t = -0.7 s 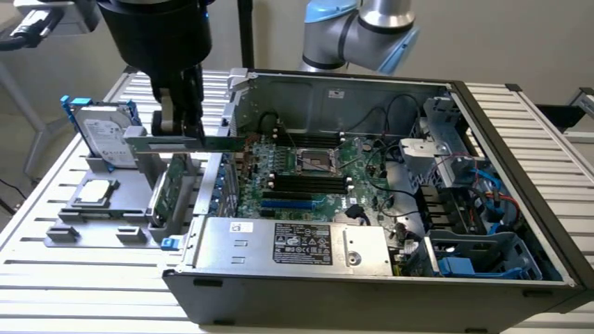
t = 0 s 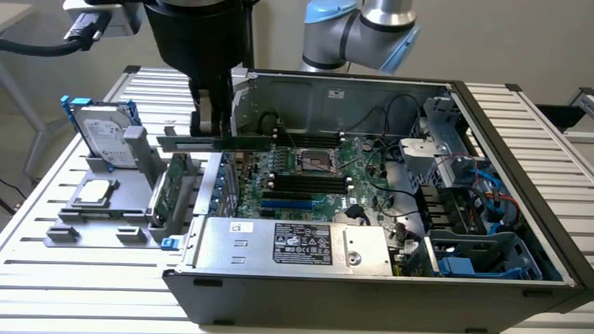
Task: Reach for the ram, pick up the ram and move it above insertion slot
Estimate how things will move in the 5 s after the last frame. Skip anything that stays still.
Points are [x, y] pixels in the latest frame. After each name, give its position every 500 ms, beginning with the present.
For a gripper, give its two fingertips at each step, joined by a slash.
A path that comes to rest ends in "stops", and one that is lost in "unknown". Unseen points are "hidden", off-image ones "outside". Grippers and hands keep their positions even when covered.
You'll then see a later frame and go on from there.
green RAM stick: [214, 144] [234, 144] [253, 143] [272, 142] [284, 139] [290, 135] [296, 130] [302, 125] [307, 121] [310, 118] [314, 115]
gripper: [226, 143]/[226, 145] [245, 143]/[245, 146] [264, 144]/[264, 146] [282, 144]/[282, 146] [295, 142]/[295, 144] [301, 139]/[301, 141] [307, 134]/[307, 136] [312, 127]/[313, 129] [318, 122]/[318, 124] [322, 117]/[322, 119] [324, 114]/[324, 115]

